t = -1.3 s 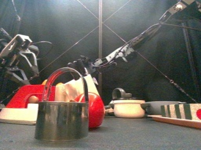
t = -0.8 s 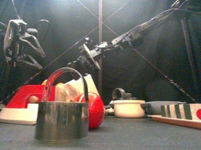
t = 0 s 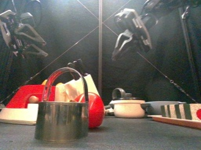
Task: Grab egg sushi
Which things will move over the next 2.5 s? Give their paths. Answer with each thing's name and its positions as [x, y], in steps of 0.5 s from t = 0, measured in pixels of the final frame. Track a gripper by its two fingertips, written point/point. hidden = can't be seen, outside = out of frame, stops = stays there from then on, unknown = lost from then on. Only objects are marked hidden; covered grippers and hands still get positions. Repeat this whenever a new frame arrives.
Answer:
left gripper: [46, 44]/[47, 55] [43, 45]/[46, 56] [41, 48]/[44, 59] [41, 49]/[43, 60] [40, 50]/[43, 61] [40, 43]/[43, 54]

